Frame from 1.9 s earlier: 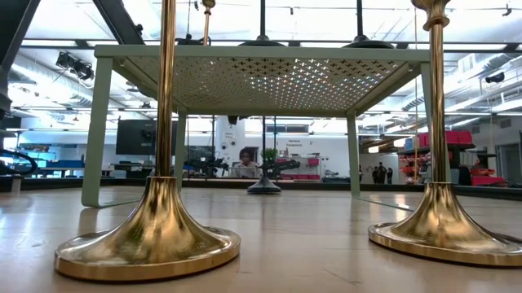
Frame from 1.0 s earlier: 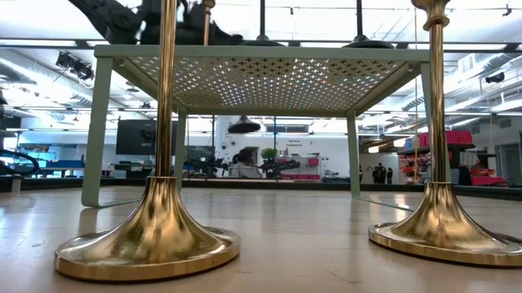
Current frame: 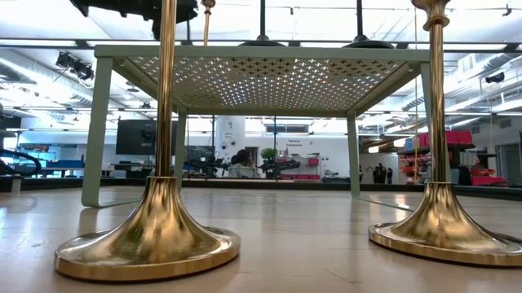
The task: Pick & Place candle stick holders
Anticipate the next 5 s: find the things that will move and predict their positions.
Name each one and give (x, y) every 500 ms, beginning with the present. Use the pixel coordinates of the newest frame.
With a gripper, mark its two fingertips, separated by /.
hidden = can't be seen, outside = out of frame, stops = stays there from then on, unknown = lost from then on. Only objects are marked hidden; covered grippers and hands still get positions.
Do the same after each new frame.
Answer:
black candlestick holder: (189, 46) (161, 33) (134, 18) (150, 19) (166, 19) (172, 20) (176, 20) (180, 20) stops
robot's left gripper: (195, 12)/(195, 6) outside outside outside outside outside outside outside outside outside outside

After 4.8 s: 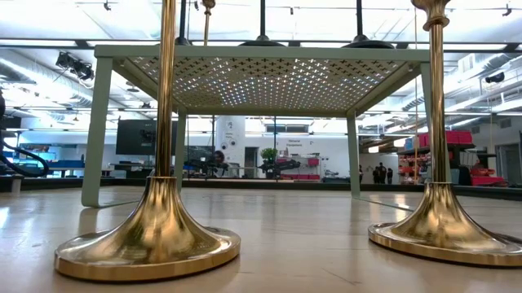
robot's left gripper: outside outside outside outside (142, 16)/outside stops

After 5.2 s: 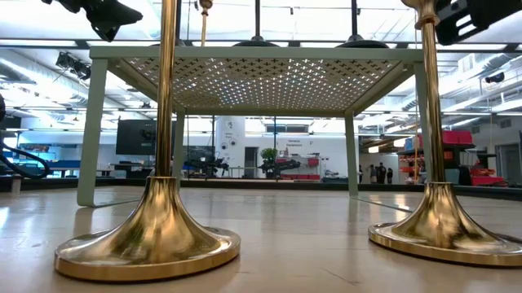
gold candlestick holder: (439, 146) (439, 146) (439, 146) (439, 146) (440, 146) (440, 145) (436, 139) (440, 110) (465, 59) (489, 8) (460, 0)
robot's right gripper: outside outside outside/(407, 1) outside/(387, 8) outside/(389, 6) outside outside outside outside outside outside

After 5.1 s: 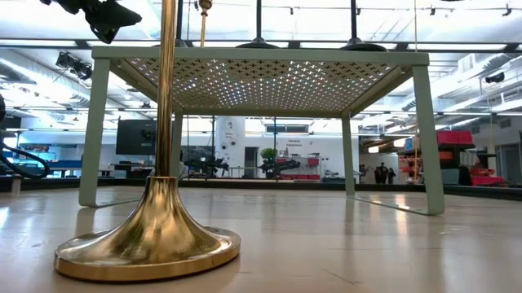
gold candlestick holder: (453, 0) (405, 7) (376, 13) (341, 22) (303, 31) (279, 36) (272, 40) stops
robot's right gripper: outside outside outside outside outside (269, 15)/(270, 21) (268, 17)/(268, 24) (268, 15)/(268, 25) (268, 14)/(269, 25) (267, 11)/(268, 24) (269, 10)/(271, 25)

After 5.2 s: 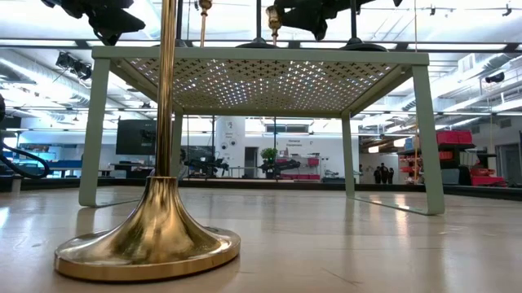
robot's right gripper: (273, 7)/(274, 23) outside/(290, 2) outside outside outside outside outside outside outside outside outside/(197, 0)

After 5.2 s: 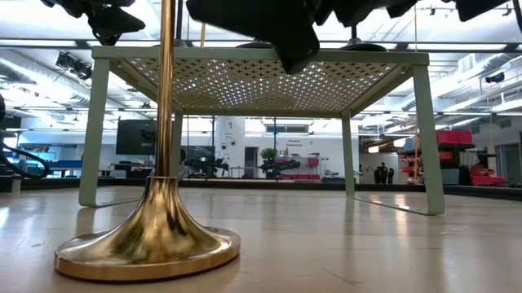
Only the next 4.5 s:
gold candlestick holder: (157, 146) (157, 146) (157, 146) (156, 146) (160, 150) (238, 8) hidden hidden hidden hidden
robot's right gripper: outside/(193, 7) outside outside/(102, 21) outside outside outside outside outside outside outside

